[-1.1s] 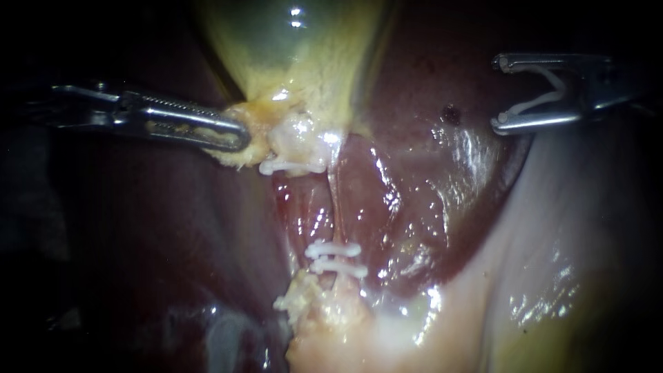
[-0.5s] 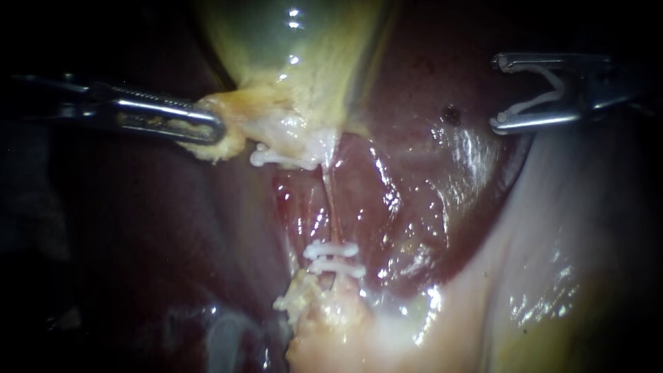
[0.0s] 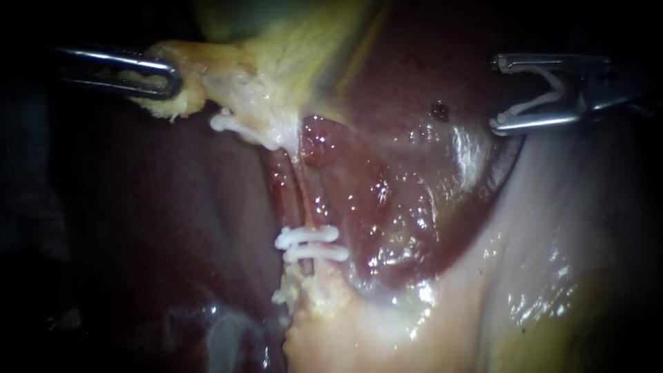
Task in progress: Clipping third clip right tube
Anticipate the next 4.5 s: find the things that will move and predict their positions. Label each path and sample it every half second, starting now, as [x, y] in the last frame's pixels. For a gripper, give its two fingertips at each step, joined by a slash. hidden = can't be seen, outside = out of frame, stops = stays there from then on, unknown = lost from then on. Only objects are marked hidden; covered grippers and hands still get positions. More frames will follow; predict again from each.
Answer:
white surgical clip: [534, 89] [490, 118] [443, 149] [386, 183] [356, 182] [330, 177] [307, 186] [306, 186] [300, 190] [301, 190]
right gripper: [492, 62]/[491, 127] [451, 89]/[447, 154] [406, 119]/[400, 184] [353, 155]/[344, 216] [328, 158]/[316, 211] [302, 153]/[287, 206] [277, 165]/[264, 216] [273, 164]/[262, 217] [260, 167]/[255, 222] [259, 170]/[255, 221]

